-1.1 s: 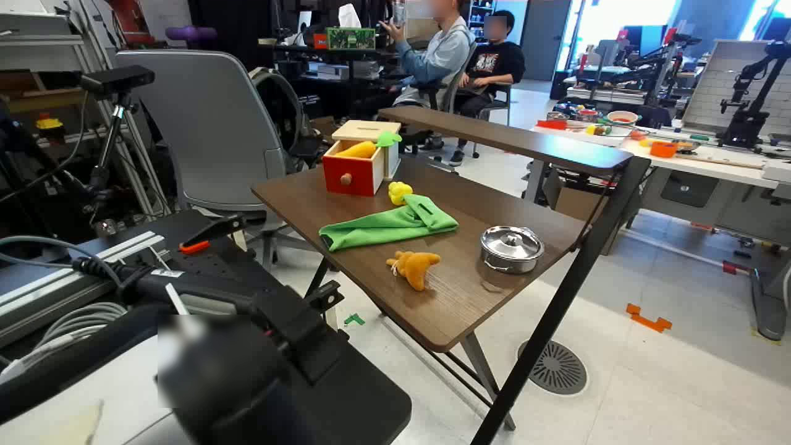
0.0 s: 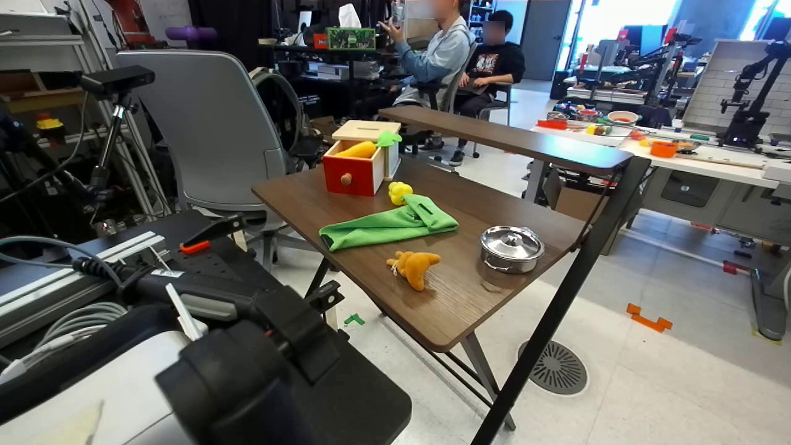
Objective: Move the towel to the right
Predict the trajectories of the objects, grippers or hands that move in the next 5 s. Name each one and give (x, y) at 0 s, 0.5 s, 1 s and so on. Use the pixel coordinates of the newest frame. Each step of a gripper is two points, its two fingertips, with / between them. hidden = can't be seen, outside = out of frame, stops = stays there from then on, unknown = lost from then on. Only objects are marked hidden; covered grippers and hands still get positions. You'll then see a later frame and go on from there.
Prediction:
green towel: (392, 224) (392, 224) (392, 224) (392, 224) (392, 224) (392, 224) (393, 223) (400, 223) (417, 227) (432, 230) (444, 230)
gripper: outside (390, 71)/(370, 65) (388, 148)/(375, 129) (402, 172)/(395, 153) (400, 213)/(414, 189) (402, 224)/(426, 202) (395, 219)/(419, 200) (400, 226)/(424, 207) (421, 233)/(446, 214) (435, 237)/(459, 219) (457, 236)/(481, 218)

